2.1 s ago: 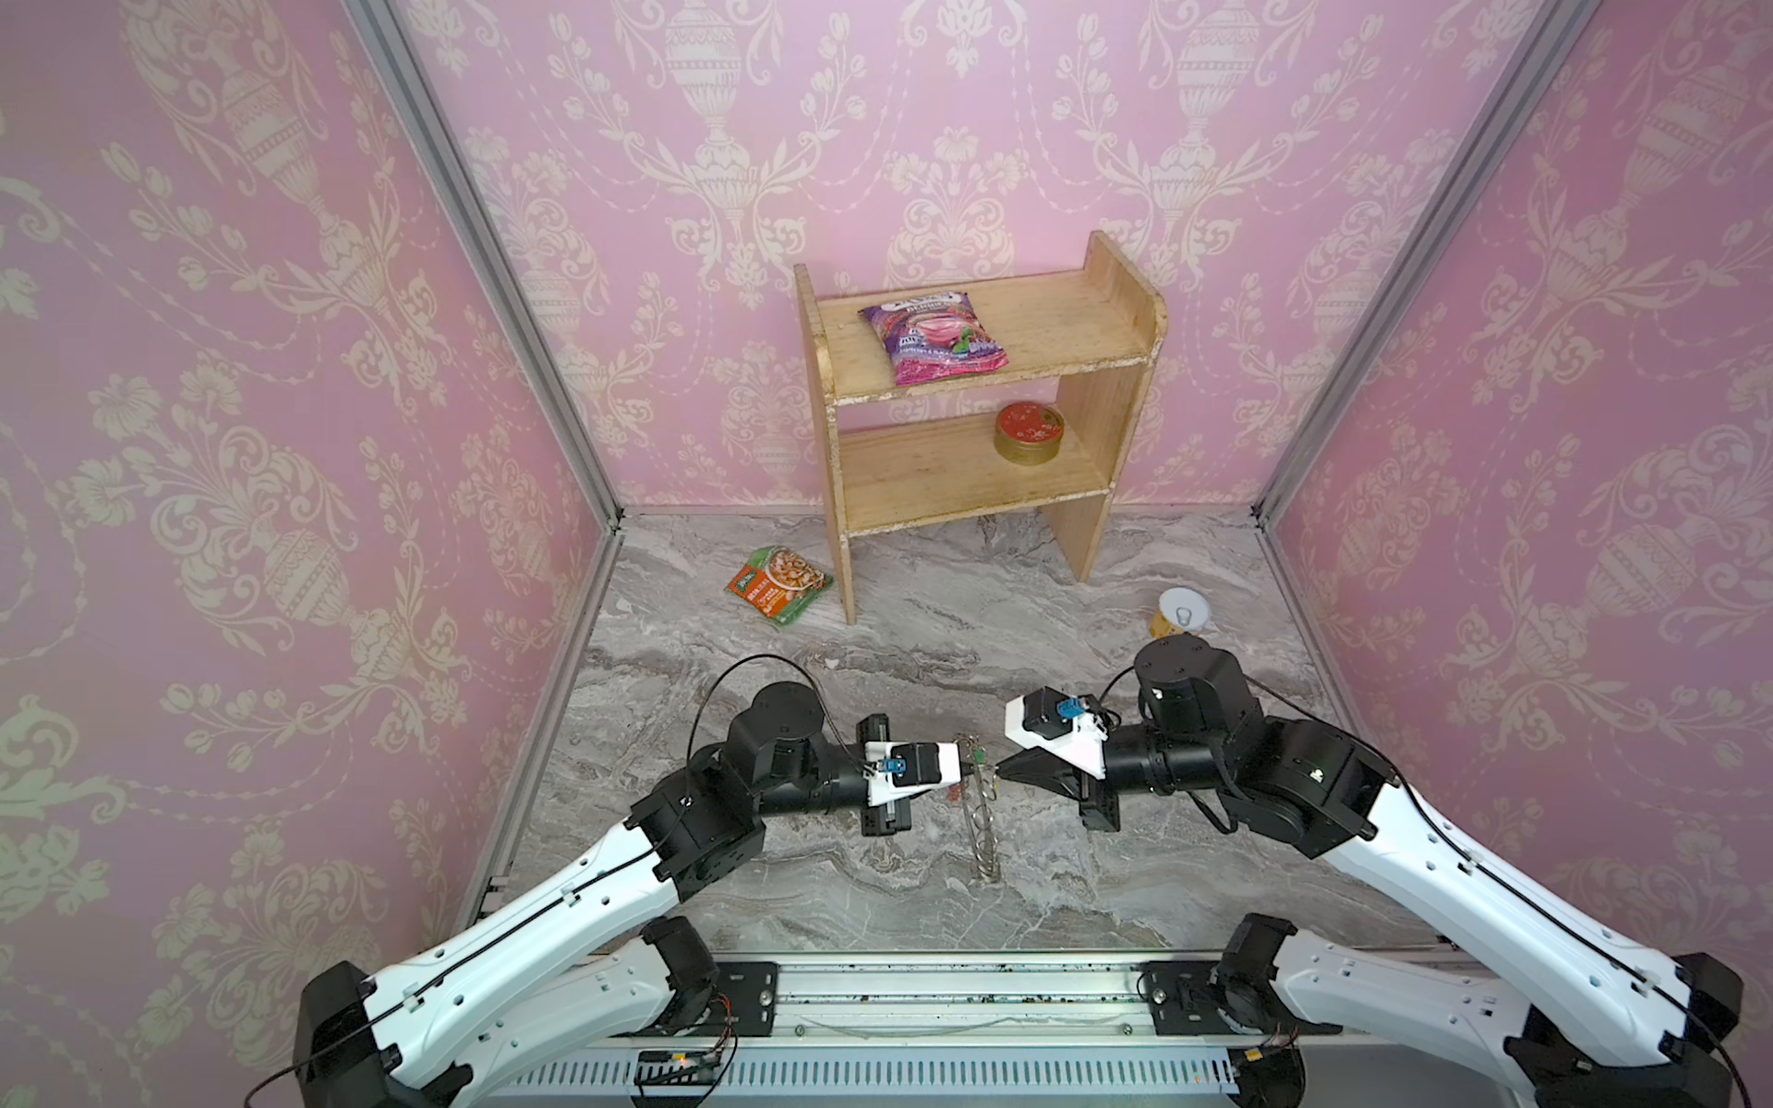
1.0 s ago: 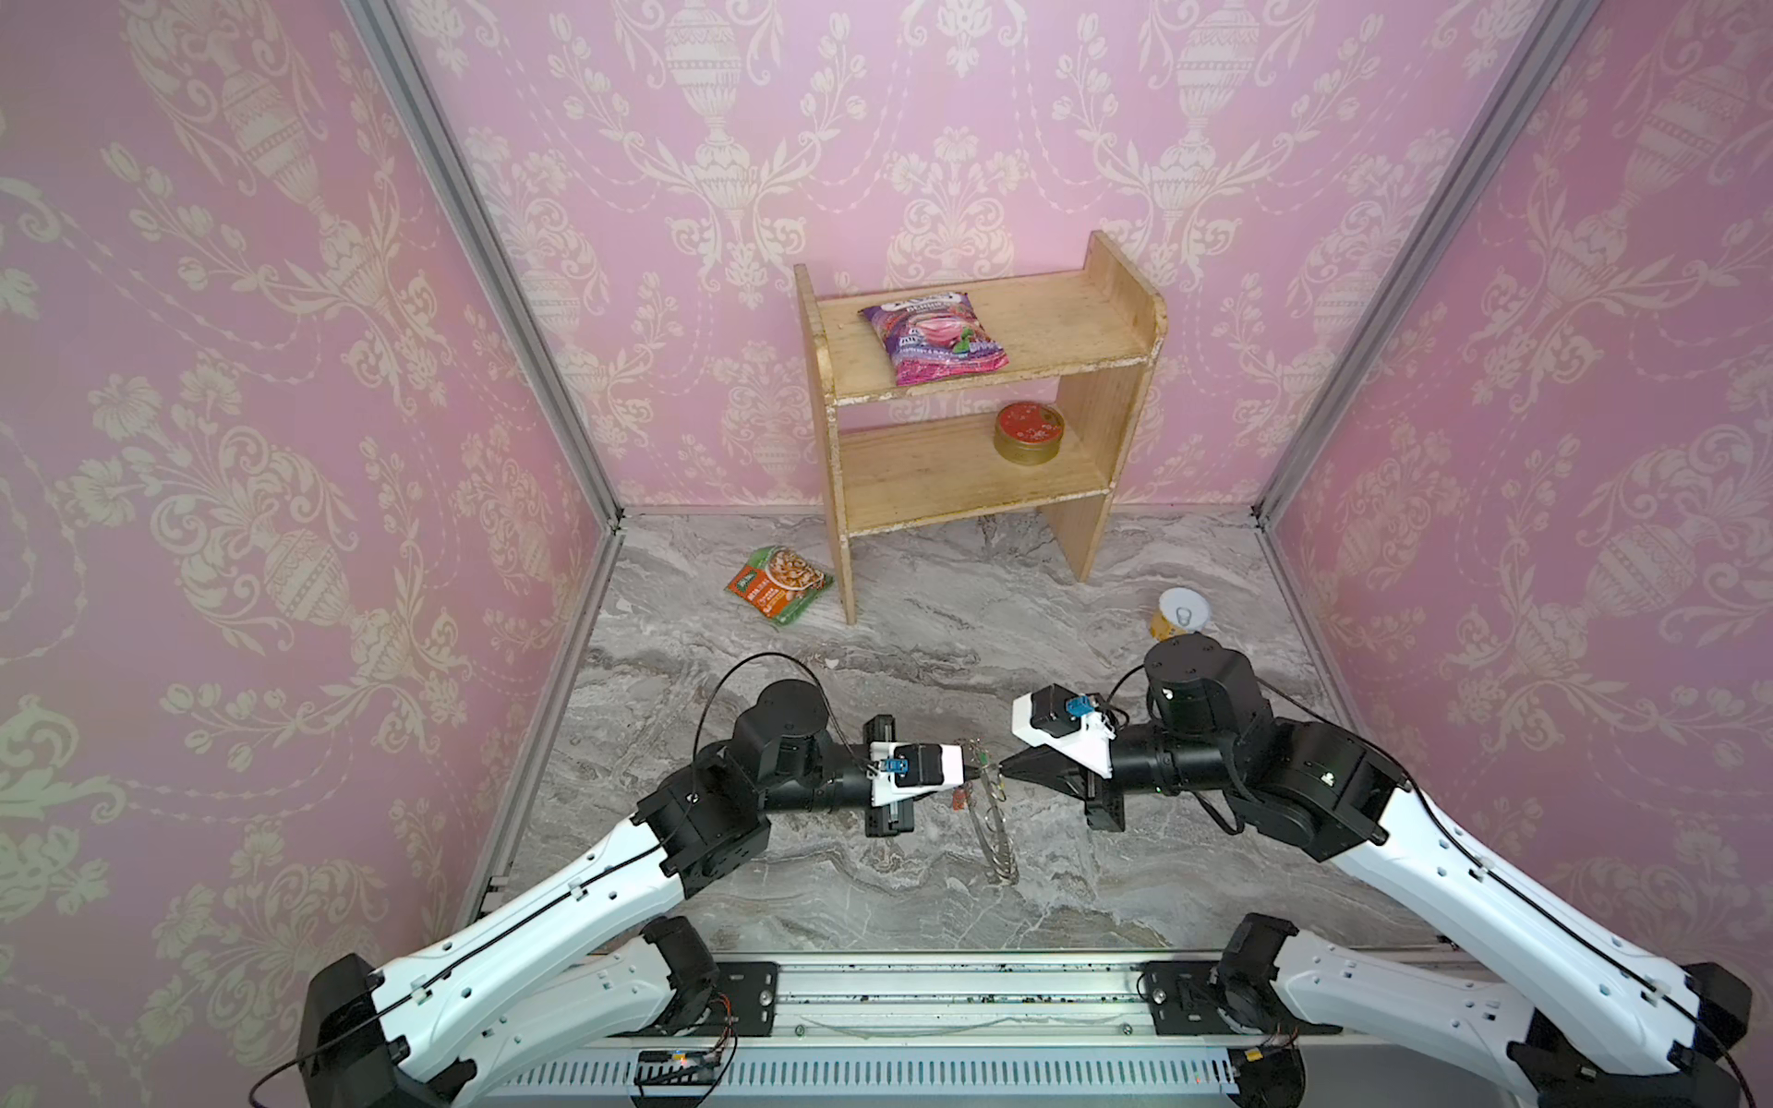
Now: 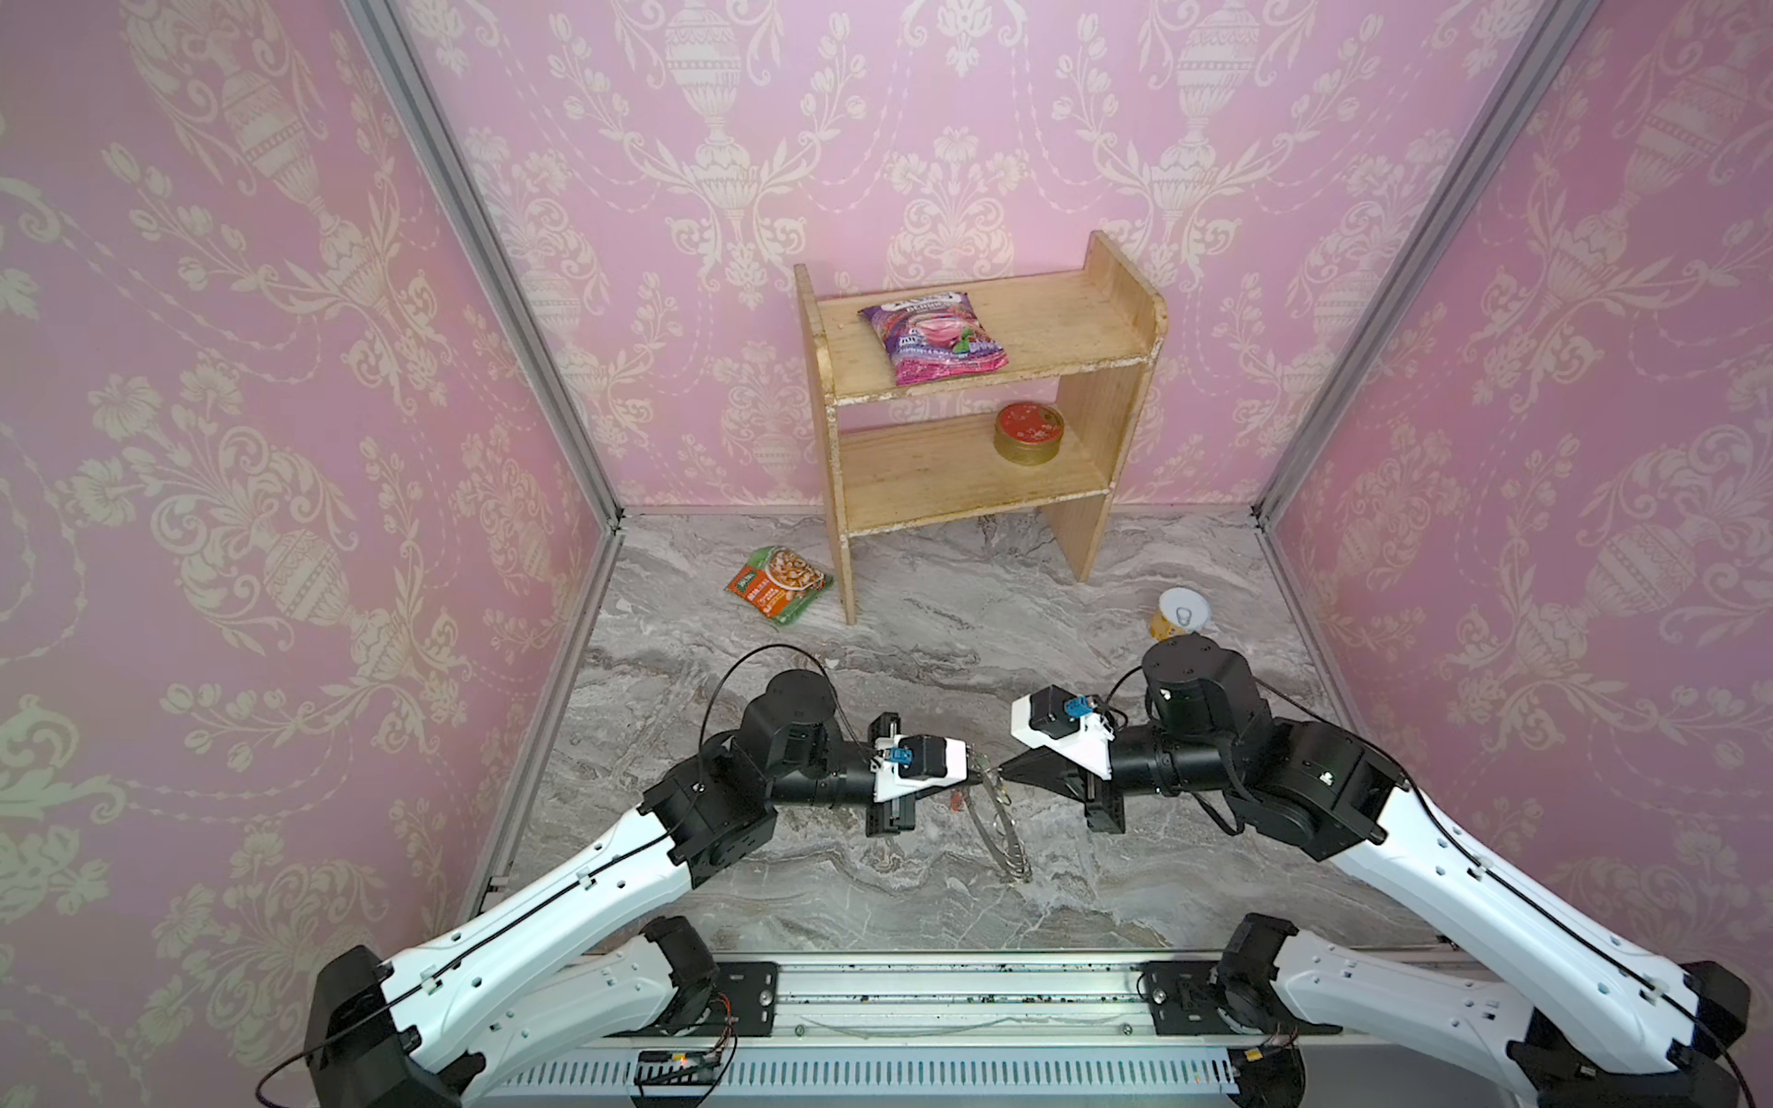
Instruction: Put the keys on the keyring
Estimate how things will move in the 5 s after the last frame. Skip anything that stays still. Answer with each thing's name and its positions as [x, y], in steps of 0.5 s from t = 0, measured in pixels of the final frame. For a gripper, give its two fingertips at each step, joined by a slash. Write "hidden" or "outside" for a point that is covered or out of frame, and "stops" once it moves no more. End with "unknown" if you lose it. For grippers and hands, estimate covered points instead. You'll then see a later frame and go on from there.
large metal keyring holder: [1000, 825] [991, 829] [993, 830] [1001, 828] [1003, 826] [987, 832] [974, 831] [962, 826] [967, 824] [977, 817] [987, 820]
red key: [953, 801] [957, 798] [964, 800] [964, 803] [963, 802] [974, 796] [985, 805] [997, 811] [990, 800] [982, 785] [975, 787]
robot's right gripper: [1002, 772]/[1002, 772] [1004, 771]/[1004, 771] [1004, 771]/[1004, 771] [1004, 770]/[1004, 770] [1008, 770]/[1008, 770] [1008, 771]/[1008, 771] [1004, 782]/[1004, 782] [1006, 787]/[1006, 786] [1007, 781]/[1007, 781] [1006, 794]/[1007, 771] [1036, 787]/[1046, 740]

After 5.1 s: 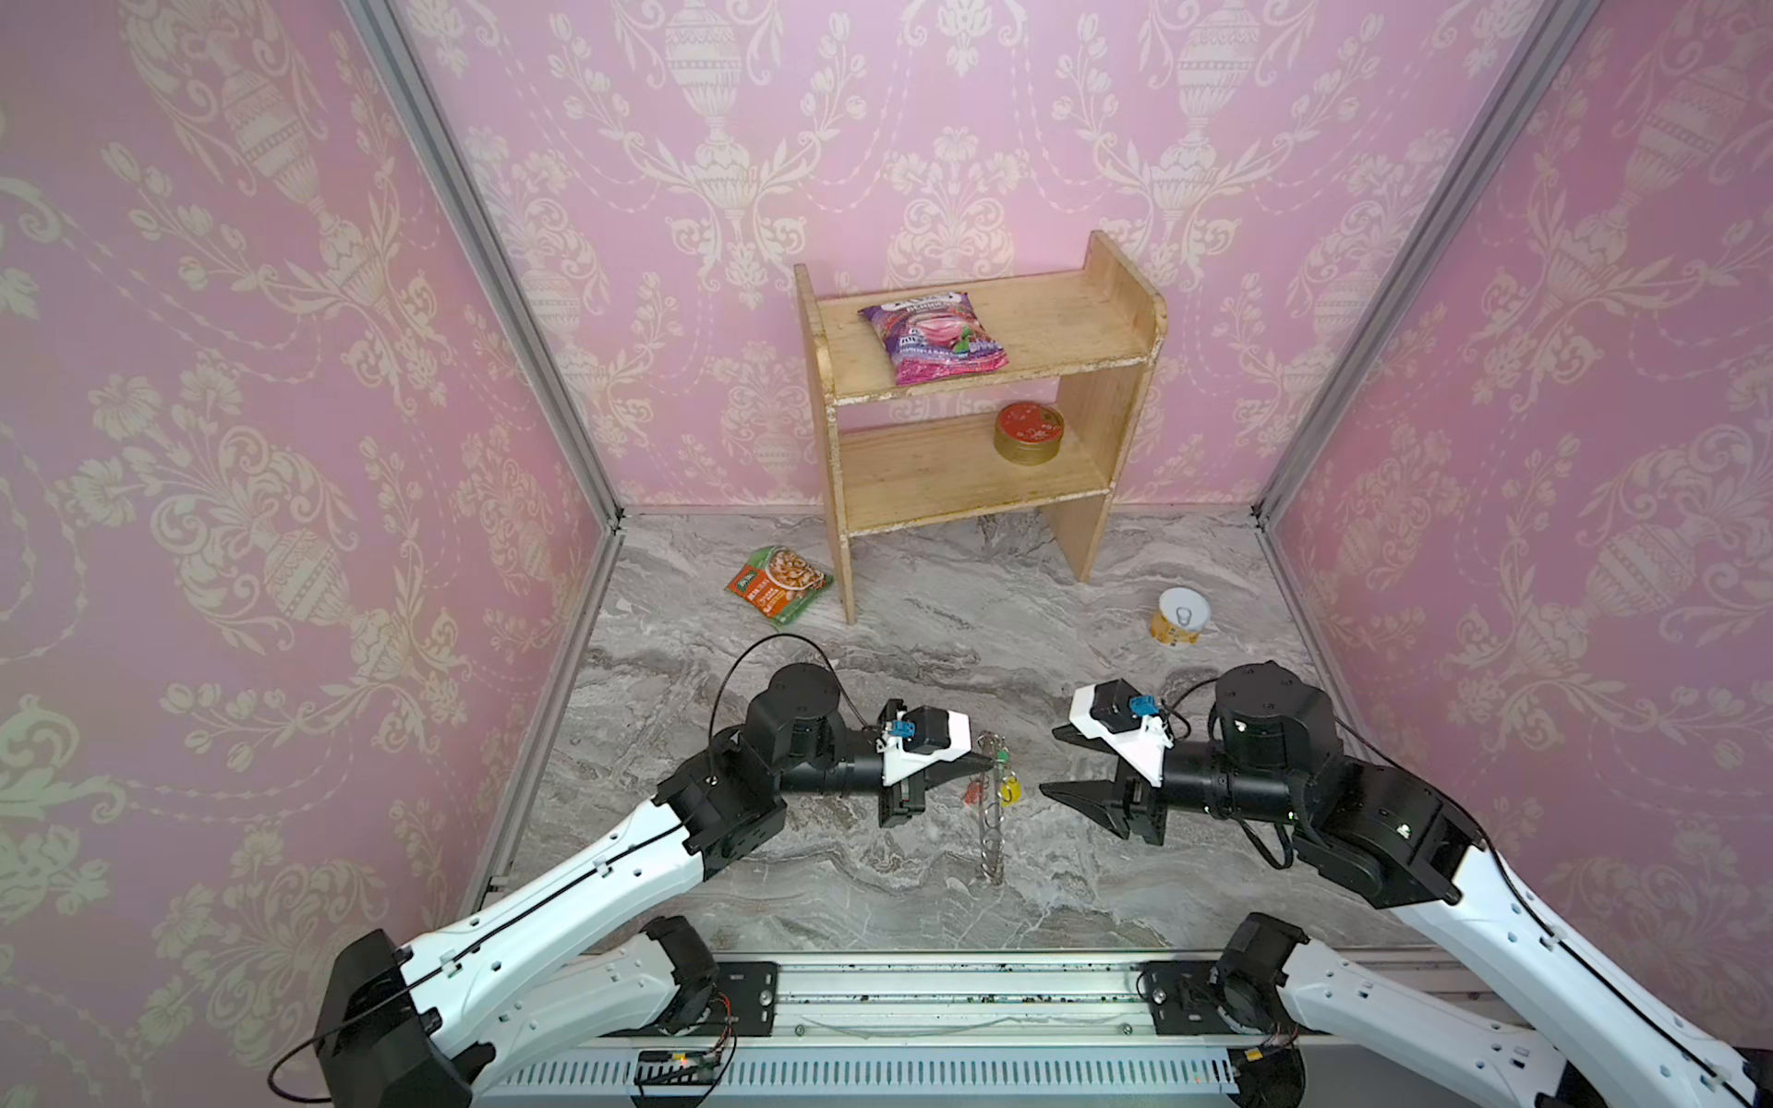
large metal keyring holder: [989, 823] [1004, 824] [1008, 822] [1009, 829] [1012, 831] [1016, 833] [1025, 832] [1031, 828] [1028, 820] [1027, 818] [1036, 807]
yellow key: [1008, 789] [1018, 787] [1022, 790] [1023, 793] [1026, 794] [1030, 795] [1031, 790] [1033, 784] stops
red key: [972, 789] [989, 789] [994, 792] [996, 801] [1004, 802] [1011, 803] [998, 817] [975, 823] [989, 798] [997, 797] [1008, 785]
robot's left gripper: [990, 765]/[990, 765] [1001, 769]/[1002, 770] [1004, 771]/[1004, 771] [1006, 769]/[1006, 769] [1008, 772]/[1008, 773] [1013, 770]/[1013, 771] [1015, 770]/[1015, 771] [1017, 772]/[1017, 773] [1016, 762]/[1018, 773] [1015, 715]/[1027, 767] [1023, 727]/[1031, 760]
robot's right gripper: [1041, 786]/[1053, 737] [1046, 778]/[1058, 726] [1024, 772]/[1032, 737] [1024, 776]/[1029, 750] [1022, 777]/[1025, 758] [1026, 775]/[1028, 762] [1027, 769]/[1027, 764] [1028, 768]/[1028, 767] [1032, 764]/[1032, 763] stops

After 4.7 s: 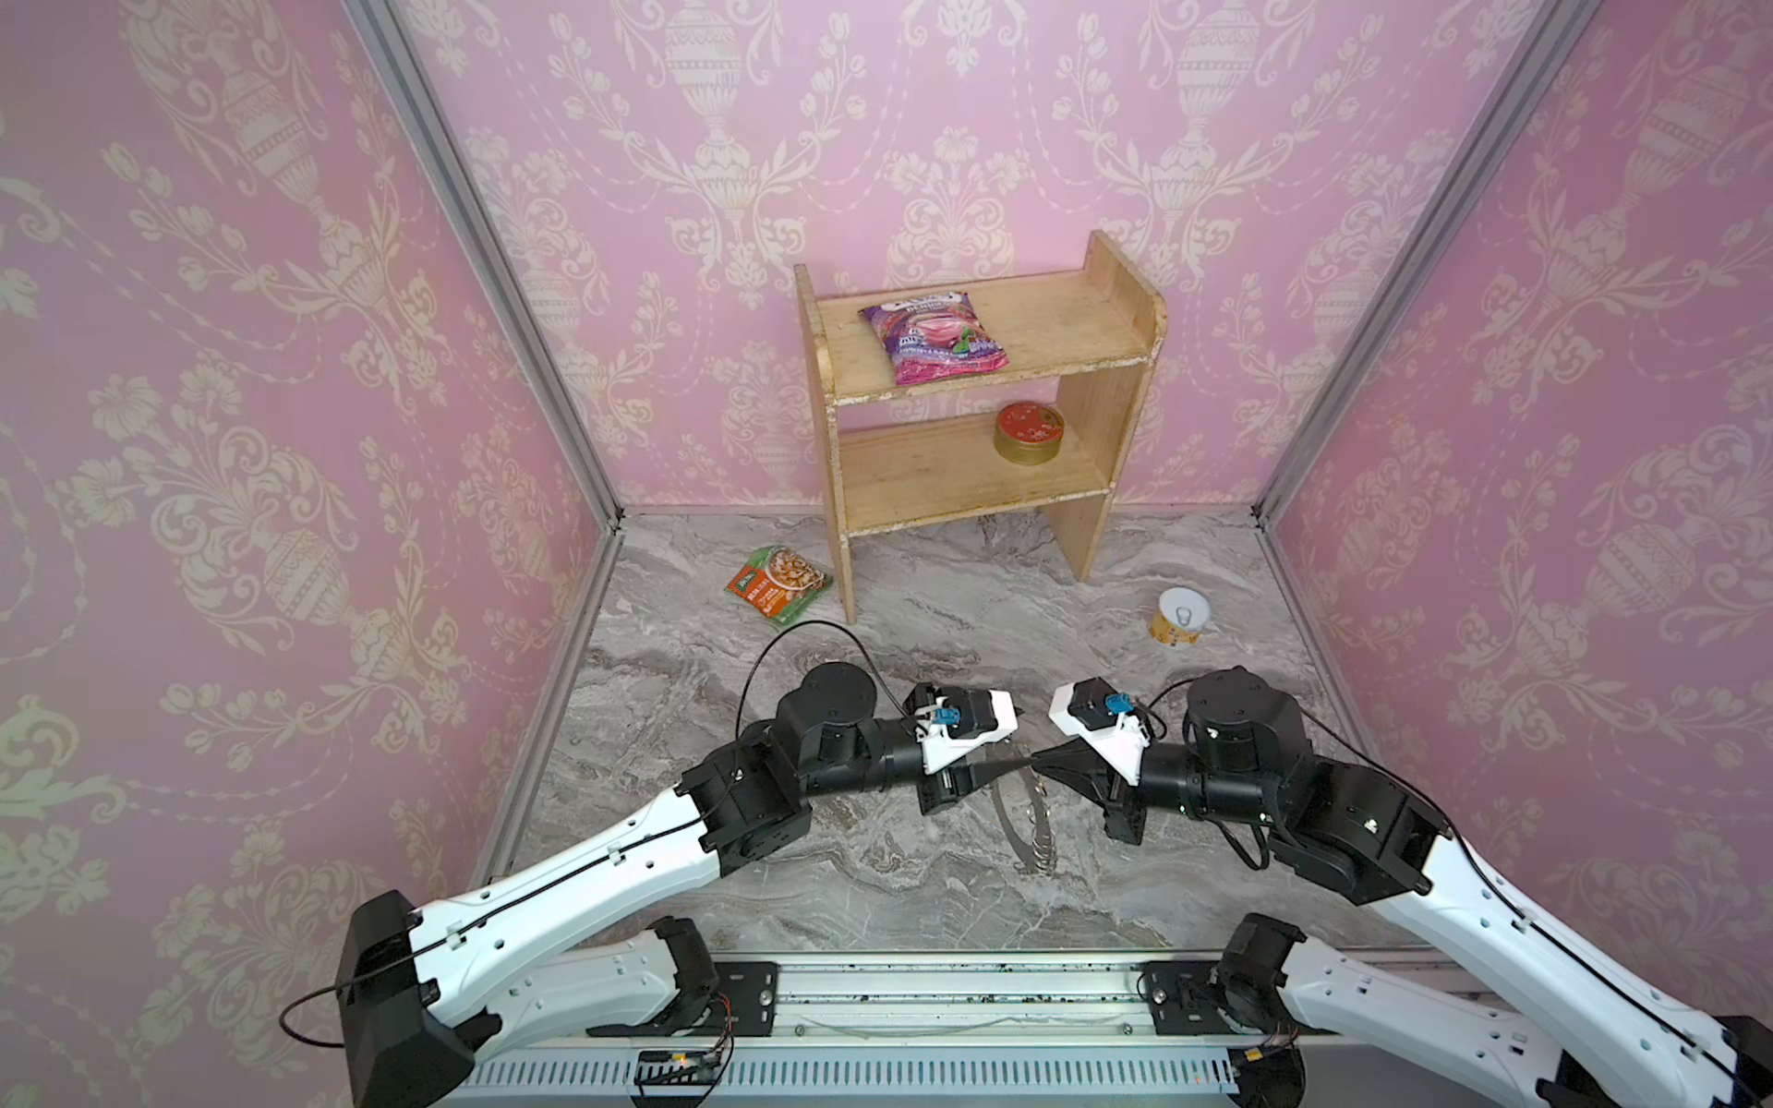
red key: [997, 792] [1014, 781] [1022, 789] [1014, 787] [1015, 781] [1012, 774] [1002, 767] [1013, 758] [1031, 756] [1013, 763] [1004, 769]
robot's left gripper: [1020, 715]/[1031, 759] [1029, 731]/[1036, 760] [1031, 737]/[1035, 752] [1037, 747]/[1037, 748] [1037, 746]/[1037, 747] [1032, 740]/[1033, 741] [1032, 733]/[1032, 734] [1032, 724]/[1032, 724] [1033, 725]/[1033, 726] [1034, 740]/[1034, 740] [1035, 745]/[1036, 746]
robot's right gripper: [1033, 761]/[1033, 761] [1039, 751]/[1040, 751] [1039, 751]/[1039, 751] [1040, 750]/[1040, 749] [1039, 750]/[1041, 748] [1041, 758]/[1048, 740] [1043, 747]/[1043, 746] [1030, 743]/[1030, 743] [1048, 769]/[1058, 739] stops

